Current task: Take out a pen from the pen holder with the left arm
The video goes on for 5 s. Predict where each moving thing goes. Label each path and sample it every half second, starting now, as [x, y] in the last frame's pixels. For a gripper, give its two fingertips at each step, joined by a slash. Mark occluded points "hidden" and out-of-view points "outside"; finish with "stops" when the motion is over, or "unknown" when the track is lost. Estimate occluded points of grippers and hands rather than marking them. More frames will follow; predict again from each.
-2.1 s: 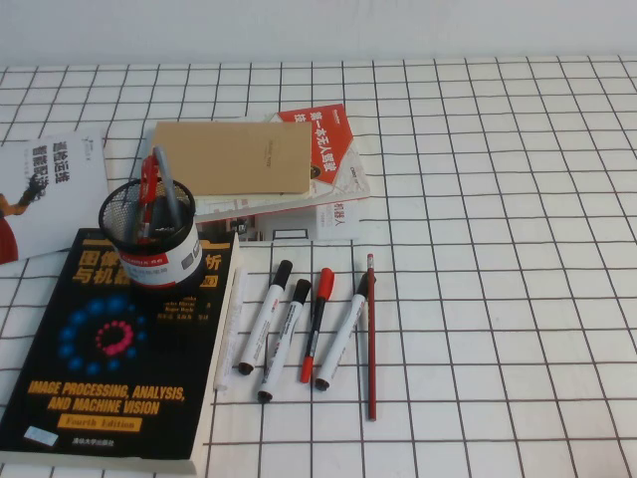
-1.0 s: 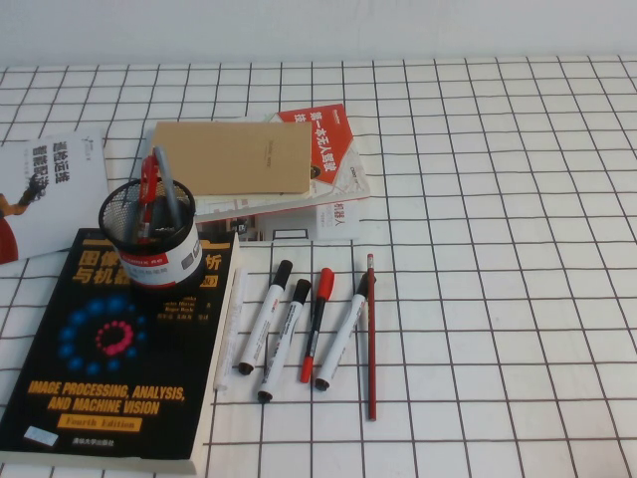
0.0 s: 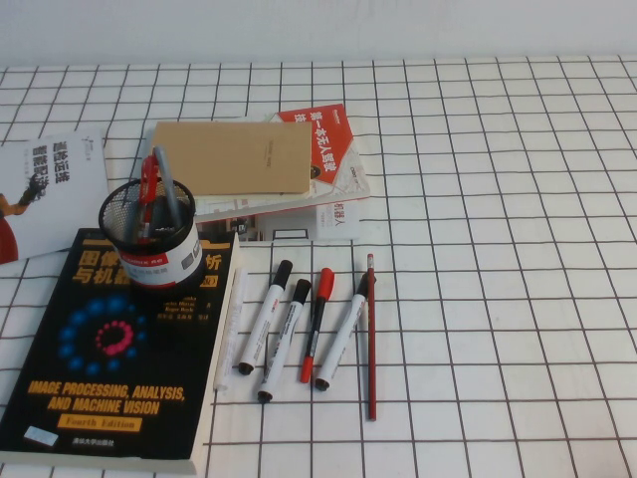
black robot gripper: outside outside outside [20, 219]/[29, 233] [38, 199]/[47, 214] [35, 171]/[45, 187] [17, 146]/[26, 163] [57, 180]/[64, 196] [93, 201]/[97, 215] [121, 202]/[126, 218] [150, 191]/[158, 213]

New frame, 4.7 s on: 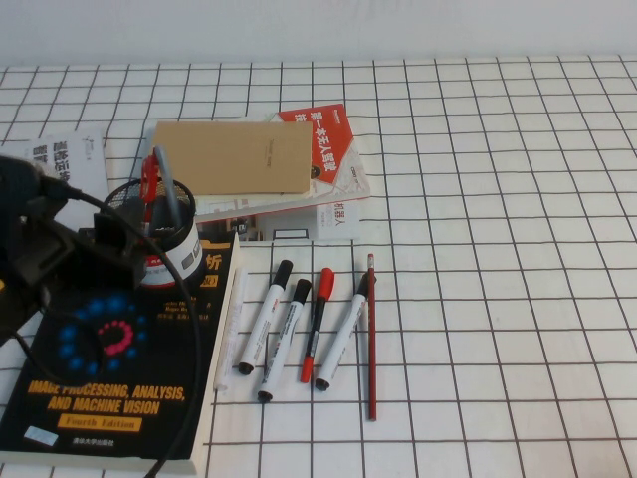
red ballpoint pen: [146, 211] [146, 211] [146, 211] [146, 211] [146, 211] [146, 211] [149, 209] [145, 206] [125, 176] [109, 143] [122, 127]
black robot gripper: [135, 199]/[141, 217] [159, 185]/[168, 210] [168, 174]/[185, 203] [140, 177]/[172, 200] [145, 178]/[178, 202] [148, 179]/[181, 204] [155, 170]/[179, 190] [150, 162]/[161, 170] [122, 117]/[139, 124] [101, 68]/[125, 75] [129, 38]/[148, 41]

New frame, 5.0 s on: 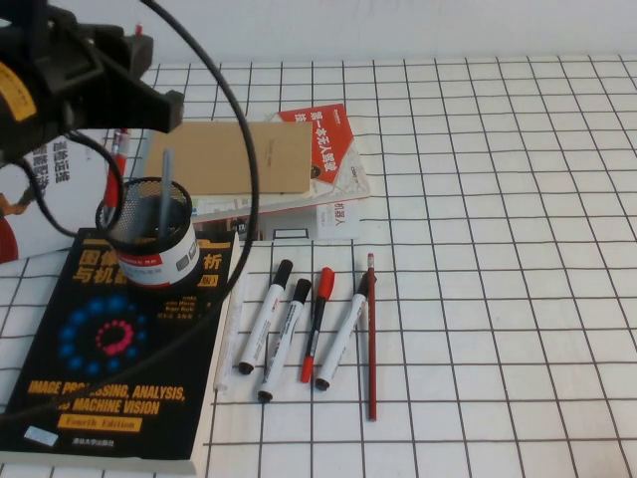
red ballpoint pen: [122, 127] [226, 205] [329, 283] [380, 318] [359, 307] [357, 315] [370, 322] [363, 321] [354, 317] stops
red pencil: [371, 337] [371, 337] [371, 337] [371, 337] [371, 337] [382, 339] [392, 342] stops
white marker with black cap: [344, 332] [344, 332] [344, 332] [344, 332] [344, 332] [344, 332] [344, 332] [336, 330] [326, 327] [320, 325] [320, 325]
black robot gripper: [129, 38]/[148, 41] [228, 130]/[244, 131] [327, 222]/[340, 222] [377, 268]/[389, 266] [359, 259]/[371, 257] [356, 267]/[368, 266] [372, 275]/[384, 273] [366, 277]/[378, 276] [331, 271]/[372, 269] [313, 212]/[371, 210] [282, 135]/[329, 137]

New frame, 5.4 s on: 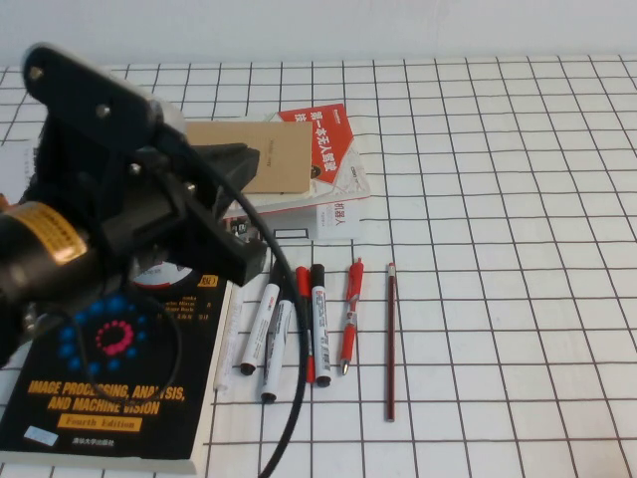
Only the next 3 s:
black robot gripper: [199, 147]/[256, 151] [175, 139]/[191, 151] outside outside outside outside outside

